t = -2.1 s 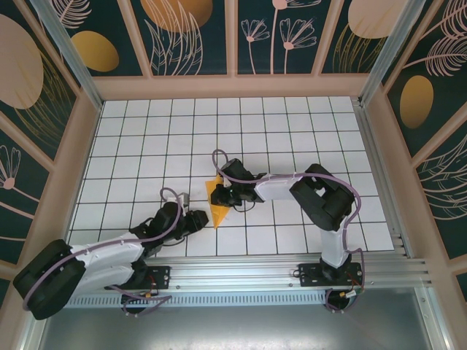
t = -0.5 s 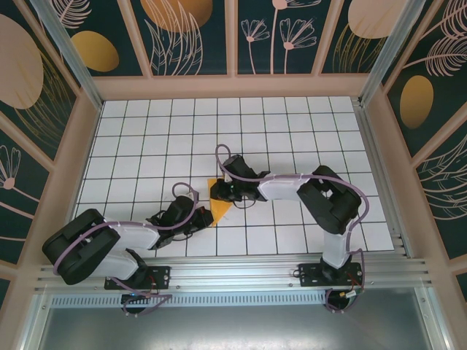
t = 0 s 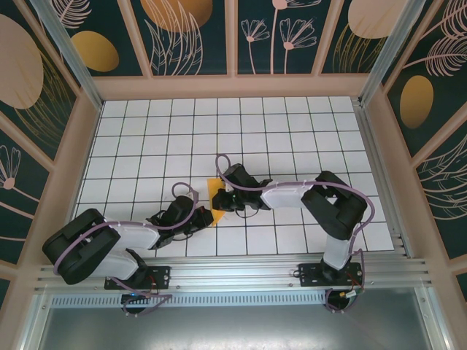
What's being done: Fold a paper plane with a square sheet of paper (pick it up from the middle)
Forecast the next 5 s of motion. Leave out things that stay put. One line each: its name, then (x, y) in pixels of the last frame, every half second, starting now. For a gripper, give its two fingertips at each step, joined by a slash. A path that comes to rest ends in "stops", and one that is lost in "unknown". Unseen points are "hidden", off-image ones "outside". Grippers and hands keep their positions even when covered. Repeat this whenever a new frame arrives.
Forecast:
robot's right gripper: (214, 206)/(215, 206) (213, 207)/(214, 207) (213, 207)/(214, 207) (213, 206)/(214, 206) (212, 205)/(214, 206) (212, 205)/(213, 205) (212, 205)/(213, 205) (212, 205)/(213, 205) (211, 204)/(213, 204) (213, 196)/(215, 196) (216, 198)/(218, 198)

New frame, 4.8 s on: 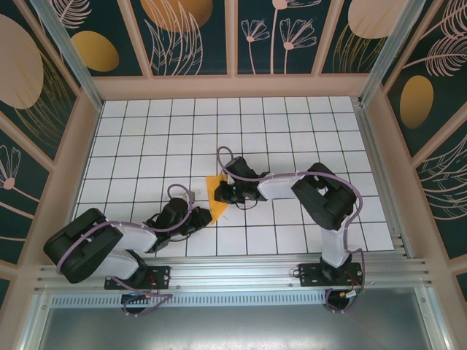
robot's left gripper: (211, 217)/(213, 216) (216, 204)/(218, 203) (215, 211)/(216, 210) (214, 213)/(215, 213) (215, 213)/(215, 213) (216, 213)/(216, 213) (216, 212)/(217, 212) (217, 212)/(217, 212) (216, 212)/(216, 212) (210, 217)/(212, 216) (203, 213)/(210, 212)
robot's right gripper: (216, 198)/(218, 198) (216, 198)/(218, 198) (216, 198)/(218, 198) (214, 196)/(216, 196) (217, 193)/(219, 193) (219, 180)/(221, 180) (220, 177)/(221, 177) (224, 169)/(226, 169) (228, 166)/(231, 167) (227, 179)/(230, 180) (223, 183)/(227, 184)

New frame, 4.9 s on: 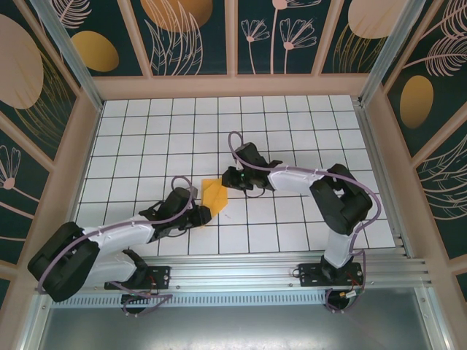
robot's left gripper: (204, 217)/(210, 215) (205, 201)/(212, 200) (203, 205)/(206, 204) (202, 209)/(204, 209) (204, 209)/(206, 209) (206, 209)/(208, 209) (207, 209)/(209, 209) stops
robot's right gripper: (224, 182)/(227, 183) (232, 194)/(237, 195) (227, 194)/(234, 196) (224, 199)/(231, 201) (222, 198)/(229, 201) (220, 198)/(227, 201) (223, 196)/(230, 199) (226, 196)/(233, 198) (223, 196)/(229, 199) (222, 197)/(229, 200) (219, 195)/(225, 198)

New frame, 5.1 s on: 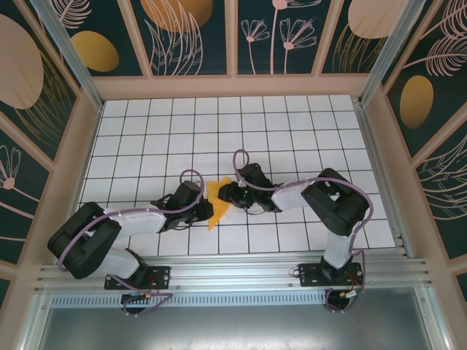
folded orange paper: (219, 200) (217, 199) (215, 198) (216, 196) (219, 197) (217, 196) (217, 195) (216, 188) (223, 172) (229, 158) (230, 155)
robot's left gripper: (210, 211)/(212, 211) (211, 212)/(213, 212) (208, 213)/(212, 212) (205, 214)/(215, 211) (208, 216)/(211, 215) (209, 216)/(212, 215) (210, 215)/(212, 214) (209, 212)/(212, 210) (211, 200)/(219, 195) (227, 186)/(232, 183) (232, 178)/(234, 177)
robot's right gripper: (219, 195)/(225, 198) (217, 194)/(221, 196) (219, 192)/(219, 192) (222, 190)/(223, 191) (218, 193)/(225, 195) (216, 198)/(223, 200) (213, 200)/(219, 201) (216, 197)/(217, 198) (223, 178)/(223, 178) (228, 166)/(228, 166) (229, 160)/(230, 160)

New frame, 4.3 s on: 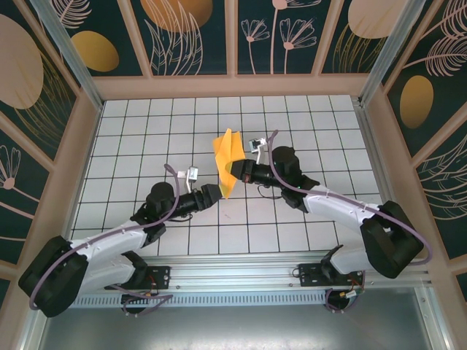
folded orange paper: (228, 160) (229, 156) (230, 152) (231, 149) (231, 148) (231, 147) (238, 153) (253, 171) (244, 189) (235, 195) (234, 195)
robot's left gripper: (220, 194)/(226, 190) (230, 178)/(233, 176) (234, 177)/(234, 176) (234, 176)/(234, 176) (234, 178)/(234, 178) (234, 179)/(234, 179) (228, 179)/(232, 178) (184, 180)/(199, 175) (156, 185)/(174, 175) (152, 186)/(171, 176) (167, 189)/(184, 180)
robot's right gripper: (227, 167)/(227, 167) (228, 164)/(228, 164) (230, 158)/(230, 158) (230, 157)/(230, 157) (230, 154)/(231, 154) (230, 152)/(230, 152) (234, 150)/(234, 150) (254, 168)/(254, 168) (244, 194)/(246, 193) (226, 202)/(237, 197) (222, 199)/(230, 197)

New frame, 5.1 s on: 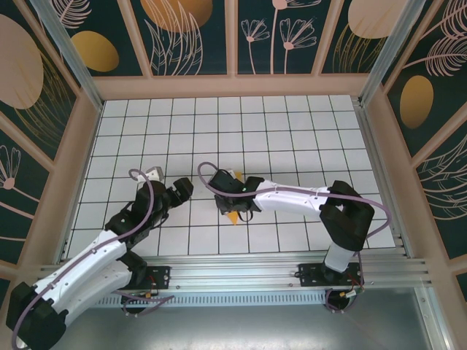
robot's left gripper: (171, 190)/(188, 182) (187, 197)/(203, 189) (200, 200)/(214, 193) (213, 202)/(226, 196) (219, 205)/(230, 198) (220, 207)/(230, 200) stops
robot's right gripper: (225, 201)/(229, 200) (232, 202)/(233, 201) (240, 206)/(240, 206) (244, 209)/(244, 209) (244, 208)/(245, 209) (245, 209)/(245, 209) (245, 208)/(245, 208) (245, 207)/(246, 207) (246, 208)/(246, 208) (245, 198)/(246, 198) (247, 202)/(248, 202)

